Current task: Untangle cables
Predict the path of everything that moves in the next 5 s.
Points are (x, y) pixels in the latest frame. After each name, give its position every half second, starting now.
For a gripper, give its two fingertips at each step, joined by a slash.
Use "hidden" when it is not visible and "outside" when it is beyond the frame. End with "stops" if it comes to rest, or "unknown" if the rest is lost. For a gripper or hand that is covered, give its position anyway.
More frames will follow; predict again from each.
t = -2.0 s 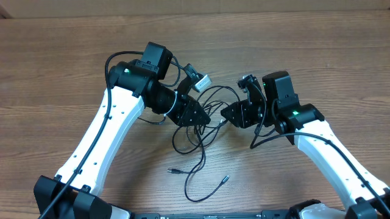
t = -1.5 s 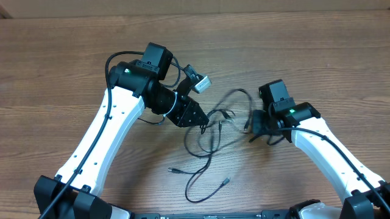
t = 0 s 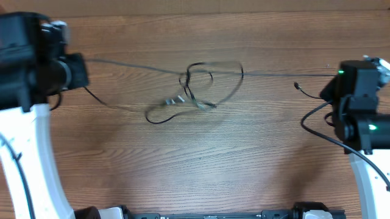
thick black cable: (196, 90) (196, 104) (197, 109) (197, 112) (192, 115) (187, 118) (187, 119) (186, 119) (185, 115) (183, 110) (187, 104)
long black cable: (146, 90) (151, 95) (162, 101) (174, 108) (177, 113) (179, 118) (193, 155) stops
thin black cable with white tag: (235, 84) (235, 92) (223, 97) (211, 102) (214, 112) (218, 122) (219, 124) (219, 124) (219, 124) (219, 124) (222, 122)
robot's left gripper: (78, 71)/(78, 71) (98, 61)/(99, 61) (159, 69)/(159, 69) (180, 77)/(180, 77) (183, 80)/(183, 80) (204, 97)/(215, 107) (198, 88)/(214, 102) (192, 102)/(212, 109) (202, 136)/(220, 132) (197, 135)/(213, 130) (207, 133)/(208, 133)
robot's right gripper: (349, 87)/(349, 87) (351, 83)/(351, 83) (281, 79)/(281, 79) (263, 87)/(266, 86) (255, 99)/(269, 97) (258, 107)/(277, 107) stops

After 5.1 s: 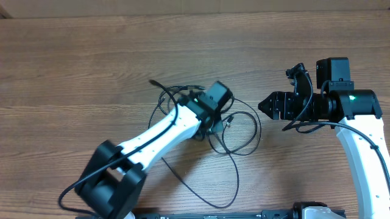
thick black cable: (188, 103) (196, 79) (176, 95) (165, 106) (169, 108) (173, 110) (174, 105) (175, 98) (176, 91) (176, 83) (166, 79)
long black cable: (195, 153) (192, 131) (188, 140) (186, 145) (186, 145) (186, 145) (186, 144) (186, 143) (186, 141) (188, 137) (196, 133)
thin black cable with white tag: (222, 122) (241, 103) (224, 114) (213, 121) (213, 121) (213, 122) (212, 121) (211, 120) (210, 118) (207, 117) (206, 116)
robot's left gripper: (208, 128)/(208, 128) (195, 39)/(196, 39) (178, 59)/(178, 59) (162, 85)/(162, 85) (182, 93)/(182, 93) (177, 95)/(177, 95) (162, 104)/(162, 104) (171, 91)/(171, 91) (174, 66)/(174, 66) (178, 60)/(178, 60) (124, 51)/(124, 51)
robot's right gripper: (261, 107)/(279, 108) (261, 107)/(279, 108) (261, 107)/(279, 108) (259, 107)/(279, 108) (259, 107)/(279, 108) (260, 107)/(280, 108) (261, 107)/(281, 108) (237, 126)/(252, 115) (218, 120)/(230, 103) (214, 114)/(219, 109) (254, 109)/(254, 109)

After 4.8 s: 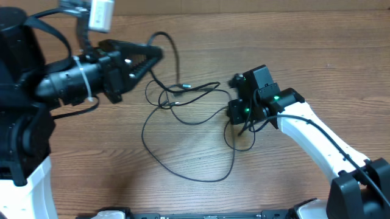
thick black cable: (177, 78) (149, 81) (104, 136) (99, 139) (97, 155) (95, 157) stops
long black cable: (189, 134) (207, 131) (218, 129) (211, 131) stops
robot's left gripper: (154, 50)/(154, 50) (86, 53)/(86, 53) (12, 84)/(13, 84) (15, 88)/(22, 82) (36, 84)/(65, 66) (82, 83)/(112, 75) (106, 134)/(134, 127) (117, 161)/(143, 151) (117, 164)/(143, 154) (112, 163)/(137, 153) (116, 157)/(137, 149)
robot's right gripper: (233, 113)/(233, 113) (275, 111)/(275, 111) (283, 112)/(283, 112) (273, 113)/(273, 113) (273, 114)/(273, 114) (273, 115)/(273, 115) (273, 115)/(273, 115) (273, 116)/(273, 116) (273, 118)/(273, 118) stops

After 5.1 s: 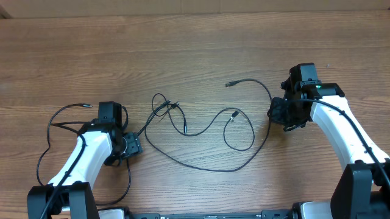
thick black cable: (93, 157) (93, 157) (93, 157) (93, 157) (93, 157) (93, 157) (93, 157) (94, 150) (87, 125) (70, 103) (56, 115)
robot's left gripper: (118, 157)/(136, 150) (113, 129)/(113, 129) (73, 89)/(81, 84) (118, 122)/(134, 117) (135, 125)/(145, 124) (135, 132)/(150, 130) (132, 135)/(144, 135) (135, 132)/(135, 132) (96, 89)/(96, 89) (15, 72)/(15, 72) outside

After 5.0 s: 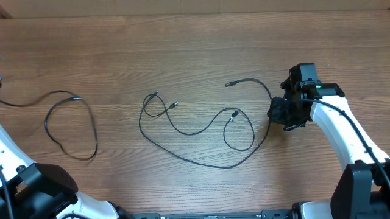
thick black cable: (55, 116) (55, 112) (54, 111) (54, 111) (54, 111) (50, 113) (35, 115) (32, 122) stops
robot's left gripper: outside (29, 106)/(43, 88) (90, 116)/(106, 107) (87, 149)/(101, 137) (80, 156)/(88, 145) (65, 151)/(65, 151) (6, 131)/(6, 129) (27, 136)/(37, 105) (104, 101)/(131, 89) (157, 117)/(184, 117) (138, 110)/(166, 107)
robot's right gripper: (273, 118)/(274, 119) (273, 119)/(274, 119) (273, 118)/(274, 119) (273, 119)/(274, 119) (273, 120)/(274, 120) (273, 120)/(274, 120) (273, 120)/(274, 120) (273, 121)/(274, 121) (270, 120)/(277, 122) (266, 120)/(280, 123) (266, 120)/(280, 123)

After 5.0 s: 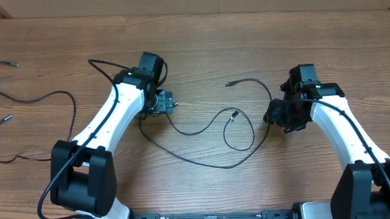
thin black cable with white tag: (203, 122) (203, 122) (197, 117) (169, 108) (85, 100) (81, 104) (85, 113) (87, 118) stops
robot's left gripper: (138, 110)/(166, 107) (132, 103)/(156, 97) (147, 107)/(147, 107) (96, 72)/(96, 72) outside outside outside (69, 88)/(89, 70) (106, 93)/(128, 80) (121, 103)/(130, 98) (111, 93)/(111, 93)

